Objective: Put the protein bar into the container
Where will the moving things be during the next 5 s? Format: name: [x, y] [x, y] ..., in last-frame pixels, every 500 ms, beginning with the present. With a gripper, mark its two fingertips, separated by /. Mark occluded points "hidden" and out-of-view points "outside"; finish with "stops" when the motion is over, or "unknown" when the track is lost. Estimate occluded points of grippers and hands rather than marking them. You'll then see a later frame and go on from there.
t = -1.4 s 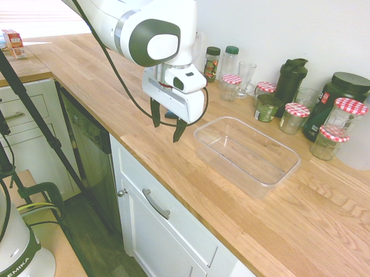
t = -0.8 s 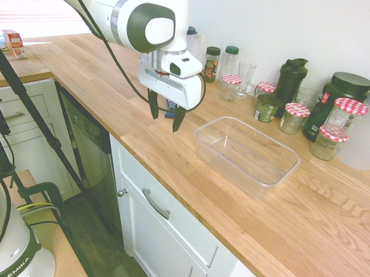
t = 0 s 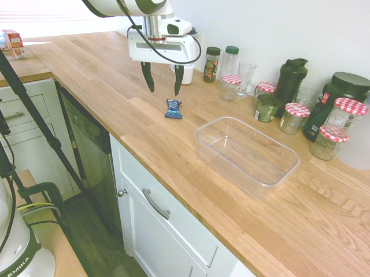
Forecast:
blue wrapped protein bar: [173, 109] [173, 109] [173, 109] [173, 109] [173, 109] [174, 109] [175, 109] [174, 107] [172, 102] [169, 84] [184, 74]
gripper: [178, 93]/[155, 90] [182, 95]/[160, 93] [183, 103]/[161, 102] [189, 105]/[168, 104] [189, 109]/[169, 107] [189, 110]/[169, 107] [184, 109]/[170, 107] [180, 108]/[173, 108] [179, 105]/[173, 105] [175, 82]/[168, 82] [191, 71]/[184, 70]

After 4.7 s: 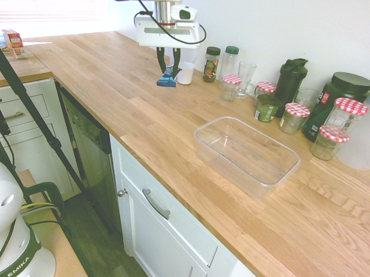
blue wrapped protein bar: [168, 77] [194, 77] [224, 96] [228, 109] [231, 123] [235, 134] [236, 139] [240, 141] [240, 141] [238, 147] [236, 154]
gripper: [174, 75]/[168, 74] [200, 72]/[194, 71] [236, 99]/[228, 96] [238, 112]/[230, 108] [239, 125]/[232, 121] [241, 133]/[234, 129] [242, 138]/[235, 134] [246, 140]/[239, 136] [246, 140]/[239, 136] [243, 141]/[237, 137] [244, 141]/[235, 136]

